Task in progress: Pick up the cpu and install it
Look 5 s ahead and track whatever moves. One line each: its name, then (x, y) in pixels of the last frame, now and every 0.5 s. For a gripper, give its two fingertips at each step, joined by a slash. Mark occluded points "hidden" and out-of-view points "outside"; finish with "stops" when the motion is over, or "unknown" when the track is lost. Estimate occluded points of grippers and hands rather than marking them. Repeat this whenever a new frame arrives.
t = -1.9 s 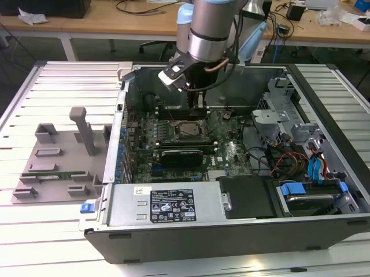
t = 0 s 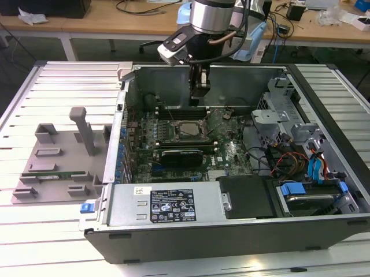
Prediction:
gripper: (192, 107)/(192, 107) (192, 107)/(192, 107) (192, 107)/(192, 107) (196, 107)/(196, 107) (201, 107)/(201, 107) (207, 107)/(207, 107) (216, 107)/(216, 107) (223, 107)/(223, 106) (230, 106)/(230, 106) (235, 106)/(235, 106) (236, 108)/(236, 108)

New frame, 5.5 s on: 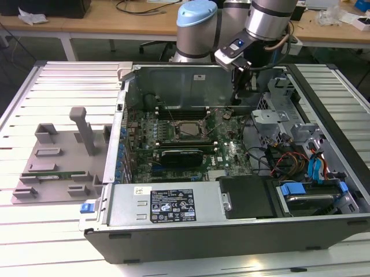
gripper: (234, 105)/(234, 105) (233, 108)/(233, 107) (233, 110)/(233, 110) (232, 111)/(232, 111) (232, 111)/(232, 111) (232, 112)/(232, 112) (229, 113)/(229, 113) (227, 115)/(227, 115) (223, 116)/(223, 116) (220, 116)/(220, 116) (216, 116)/(216, 116)

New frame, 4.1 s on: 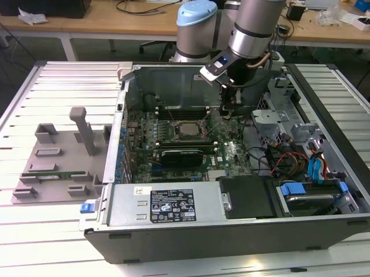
metal CPU socket retention bracket: (211, 121) (209, 121) (207, 120) (206, 120) (204, 119) (203, 119) (194, 126) (190, 129) stops
gripper: (222, 116)/(222, 116) (219, 116)/(219, 116) (216, 116)/(216, 116) (213, 116)/(213, 116) (211, 117)/(211, 116) (209, 117)/(209, 117) (206, 117)/(206, 117) (204, 117)/(204, 117) (202, 118)/(202, 117) stops

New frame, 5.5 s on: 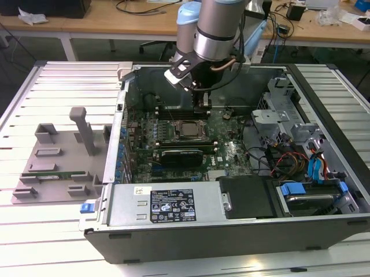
gripper: (196, 118)/(196, 118) (190, 122)/(190, 121) (184, 125)/(184, 125) (183, 128)/(183, 128) (182, 128)/(182, 128) (182, 129)/(182, 129) (186, 128)/(186, 128) (188, 127)/(188, 127) (189, 125)/(189, 125) (190, 124)/(190, 124) (190, 121)/(190, 121)

